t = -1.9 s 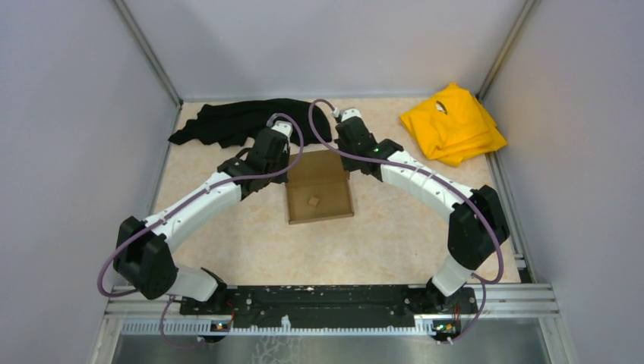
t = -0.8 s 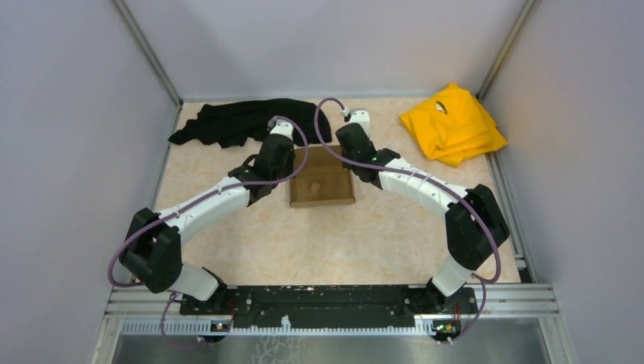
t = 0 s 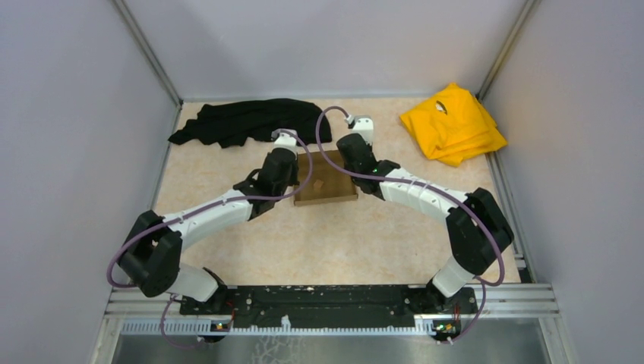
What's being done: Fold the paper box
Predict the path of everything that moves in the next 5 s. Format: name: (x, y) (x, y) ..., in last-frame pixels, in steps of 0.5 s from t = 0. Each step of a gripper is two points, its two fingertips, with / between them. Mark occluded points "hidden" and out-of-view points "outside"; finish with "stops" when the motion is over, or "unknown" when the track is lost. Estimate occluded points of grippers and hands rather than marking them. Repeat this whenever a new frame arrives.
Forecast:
brown cardboard box: (325, 178) (327, 178) (328, 177) (329, 171) (329, 172) (330, 173) (332, 176) (332, 179) (333, 178) (335, 175) (337, 173)
robot's left gripper: (294, 166)/(294, 166) (295, 176)/(295, 176) (296, 188)/(296, 188) (301, 195)/(301, 195) (303, 197)/(303, 197) (302, 198)/(303, 198) (307, 201)/(311, 203) (309, 204)/(315, 207) (316, 200)/(320, 201) (319, 197)/(322, 198) (317, 181)/(322, 182)
robot's right gripper: (352, 159)/(352, 159) (352, 169)/(352, 169) (353, 181)/(353, 181) (344, 192)/(347, 191) (342, 194)/(347, 193) (337, 147)/(344, 146) (337, 178)/(342, 177) (338, 183)/(342, 182) (340, 184)/(344, 183) (347, 176)/(352, 175) (350, 178)/(354, 177)

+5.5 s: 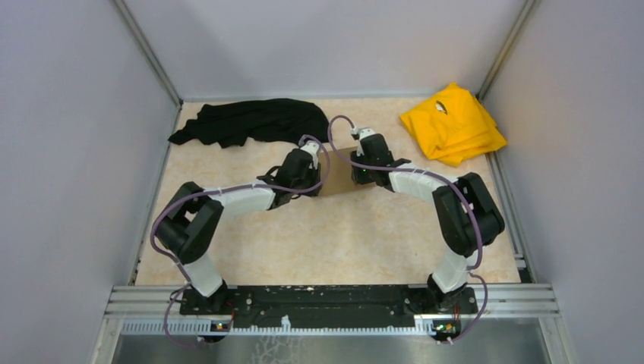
brown cardboard box: (340, 172) (340, 172) (339, 172) (339, 172) (338, 173) (338, 174) (337, 178) (336, 184) (337, 204) (338, 224) (338, 233)
robot's left gripper: (317, 185)/(321, 186) (297, 173)/(303, 174) (301, 186)/(307, 187) (303, 183)/(311, 185) (307, 186)/(315, 187) (308, 188)/(316, 189) (306, 190)/(313, 192) (302, 193)/(310, 195) (300, 197)/(309, 198) (301, 199)/(310, 199) (291, 223)/(307, 223)
robot's right gripper: (353, 176)/(358, 175) (372, 159)/(378, 159) (369, 169)/(375, 169) (363, 169)/(372, 171) (362, 171)/(371, 172) (361, 176)/(370, 177) (362, 178)/(370, 180) (361, 184)/(370, 184) (364, 194)/(372, 195) (363, 200)/(372, 202) (365, 228)/(381, 231)

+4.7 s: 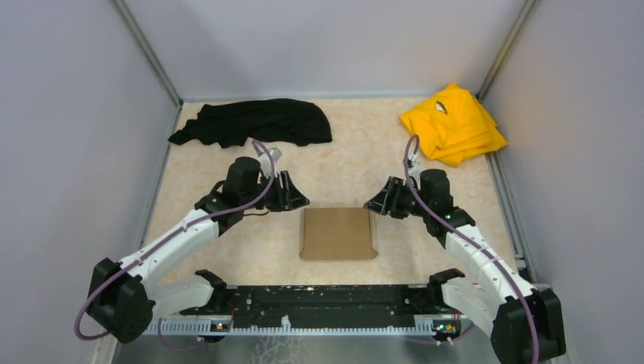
brown cardboard box: (338, 233) (338, 233) (338, 233) (338, 233) (338, 233) (338, 233) (338, 233) (338, 233) (338, 228) (337, 220) (337, 217)
robot's left gripper: (300, 202)/(309, 202) (291, 235)/(307, 235) (298, 231)/(311, 233) (297, 240)/(310, 241) (300, 243)/(313, 244) (301, 243)/(315, 244) (302, 243)/(316, 244) (304, 242)/(318, 244) (304, 238)/(319, 240) (303, 232)/(319, 234) (303, 227)/(319, 229)
robot's right gripper: (365, 205)/(374, 206) (364, 231)/(382, 235) (361, 229)/(375, 233) (360, 230)/(374, 234) (359, 234)/(373, 238) (357, 235)/(372, 240) (357, 235)/(372, 239) (357, 235)/(371, 239) (357, 229)/(372, 232) (357, 220)/(371, 223) (357, 214)/(371, 218)

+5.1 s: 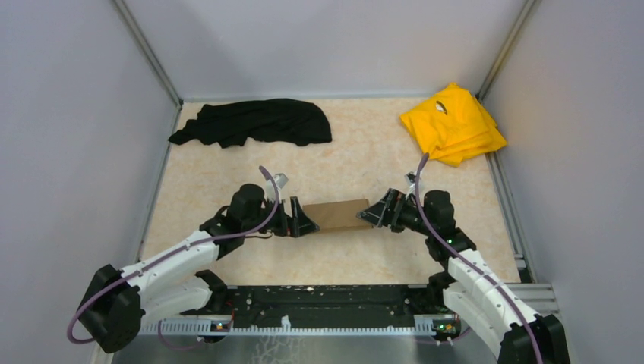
brown cardboard box: (337, 216) (337, 213) (337, 212) (337, 210) (334, 206) (332, 202) stops
robot's left gripper: (302, 226)/(319, 228) (301, 221)/(319, 222) (301, 209)/(319, 211) (299, 209)/(317, 210) (296, 208)/(314, 207) (295, 200)/(311, 198) (294, 196)/(310, 192) stops
robot's right gripper: (357, 214)/(371, 217) (356, 209)/(370, 213) (356, 207)/(370, 213) (355, 203)/(369, 209) (352, 197)/(365, 204) (348, 192)/(362, 199) (348, 187)/(362, 194) (349, 187)/(362, 193) (350, 186)/(363, 193) stops

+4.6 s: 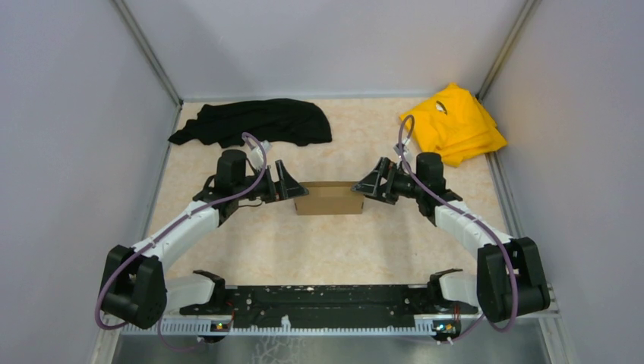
robot's left gripper: (293, 194)/(307, 191) (288, 193)/(304, 189) (273, 188)/(292, 186) (261, 184)/(281, 184) (268, 162)/(288, 165) (273, 160)/(295, 164) (278, 161)/(302, 168) (277, 168)/(292, 172) (278, 172)/(292, 175) (287, 181)/(293, 183) (288, 184)/(295, 186)
robot's right gripper: (352, 187)/(365, 193) (356, 189)/(369, 196) (367, 186)/(381, 191) (375, 175)/(391, 174) (378, 160)/(393, 159) (371, 180)/(384, 176) (371, 176)/(377, 174) (367, 181)/(372, 179) stops

